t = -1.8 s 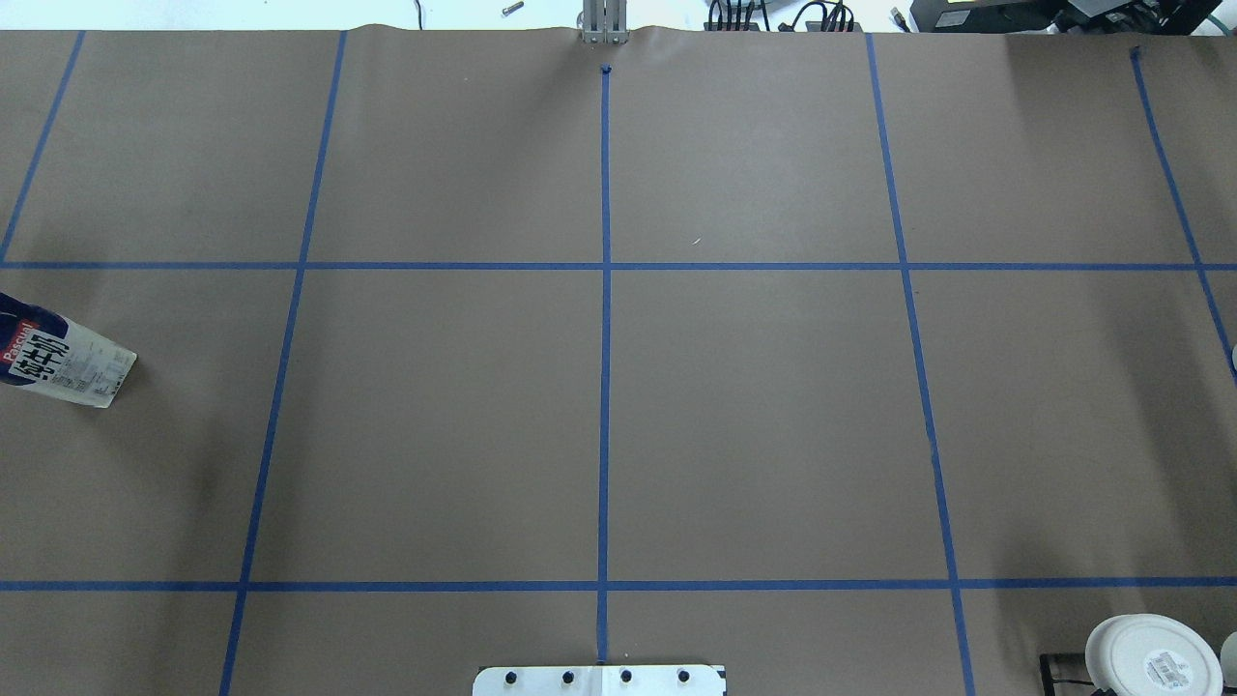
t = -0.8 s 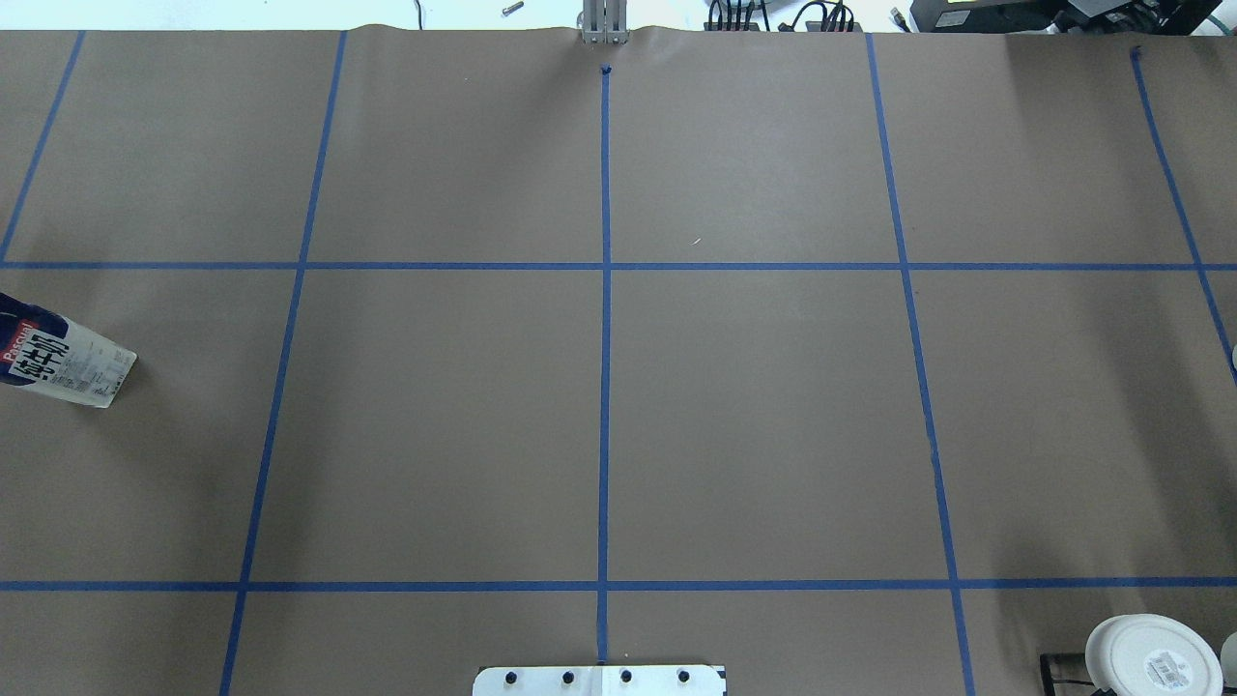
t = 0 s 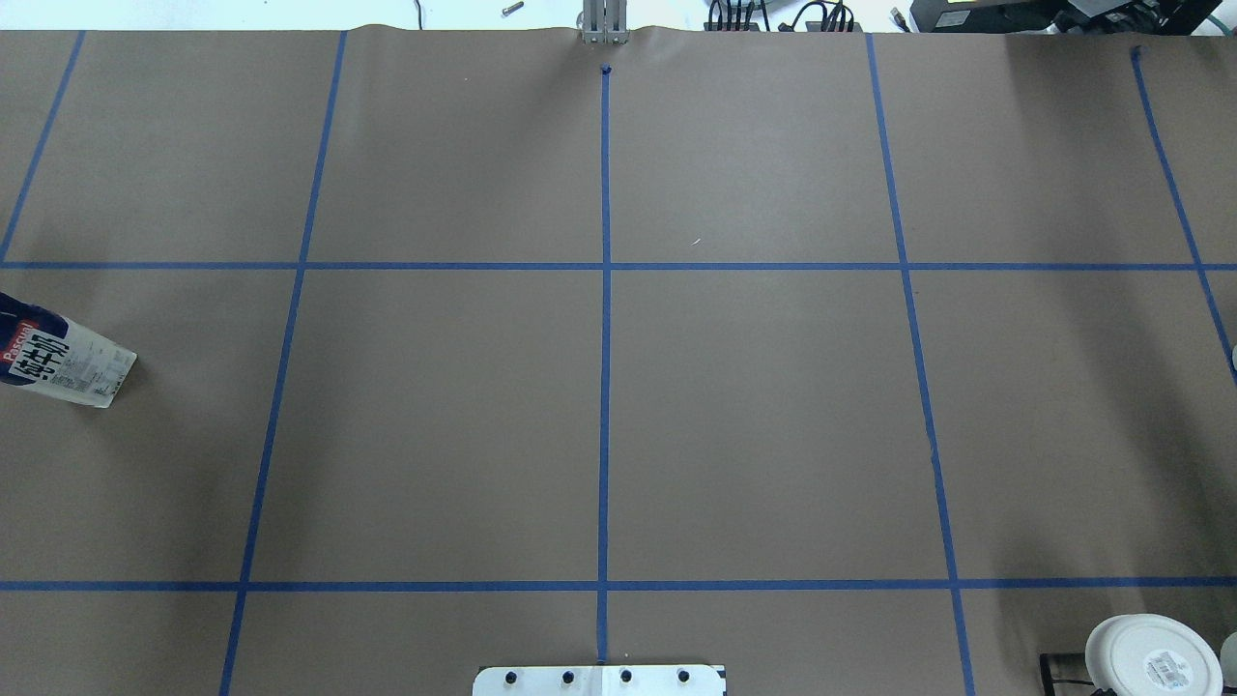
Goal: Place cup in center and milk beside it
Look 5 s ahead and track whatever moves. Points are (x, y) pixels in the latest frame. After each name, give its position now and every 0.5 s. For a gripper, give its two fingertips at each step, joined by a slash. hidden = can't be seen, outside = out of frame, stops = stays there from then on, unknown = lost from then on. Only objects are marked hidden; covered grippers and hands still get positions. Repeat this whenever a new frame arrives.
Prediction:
white mug: (1235, 358) (1235, 358) (1235, 357) (1235, 354) (1235, 352) (1212, 280) (1112, 206) (951, 212) (789, 278) (656, 348) (623, 371)
robot's right gripper: outside outside outside outside outside outside (1118, 193)/(1122, 192) (931, 189)/(935, 189) (750, 260)/(754, 260) (621, 331)/(625, 331) (591, 363)/(595, 363)

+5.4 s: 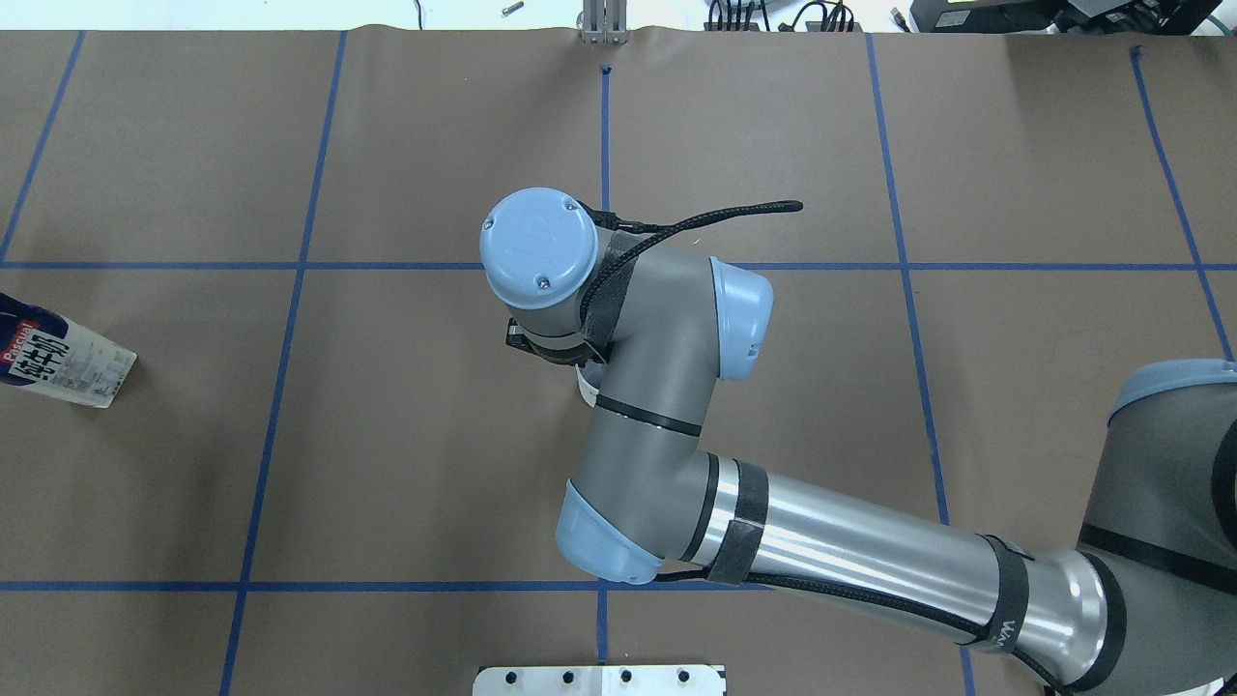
robot's right gripper: (576, 359)/(580, 360) (553, 356)/(577, 358) (557, 249)/(637, 257) (775, 130)/(854, 123) (1084, 154)/(1156, 129) outside outside outside stops

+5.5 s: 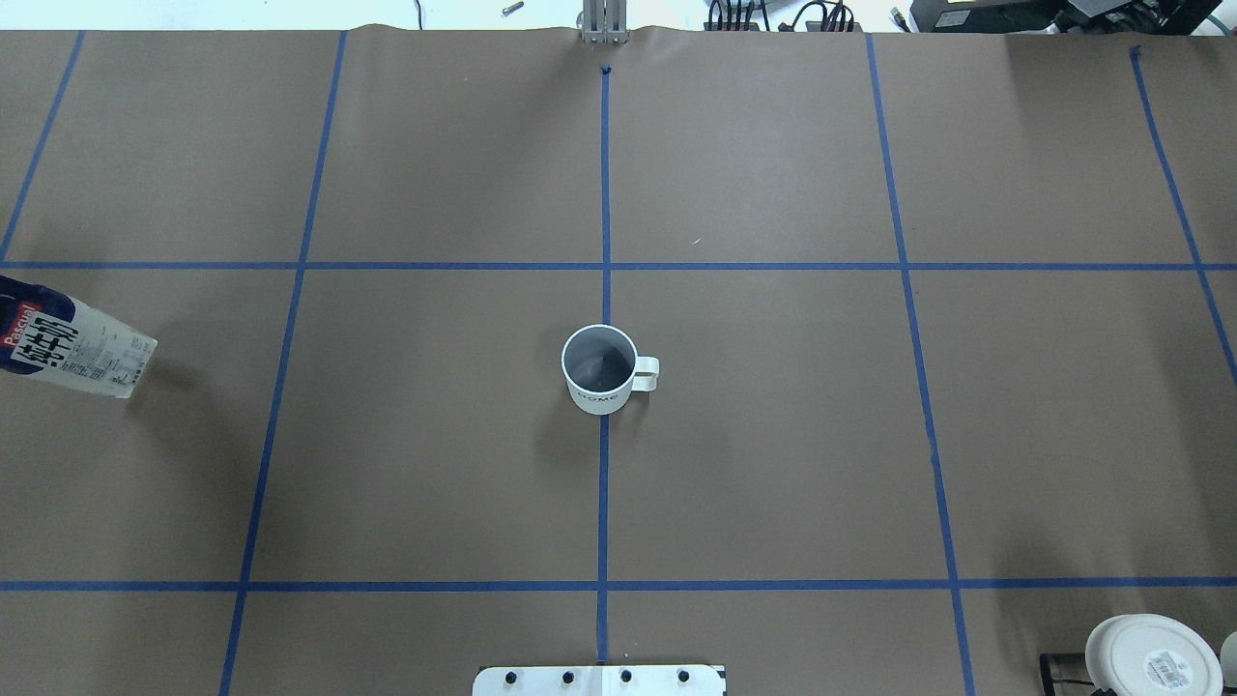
blue and white milk carton: (66, 340) (177, 316) (338, 308) (484, 364) (511, 367) (523, 362) stops
robot's left gripper: outside (89, 274)/(120, 277) (283, 269)/(325, 269) (443, 329)/(485, 328) (476, 337)/(518, 335) (491, 333)/(531, 332) (466, 318)/(547, 319) (348, 238)/(443, 258) (26, 129)/(110, 172) outside outside

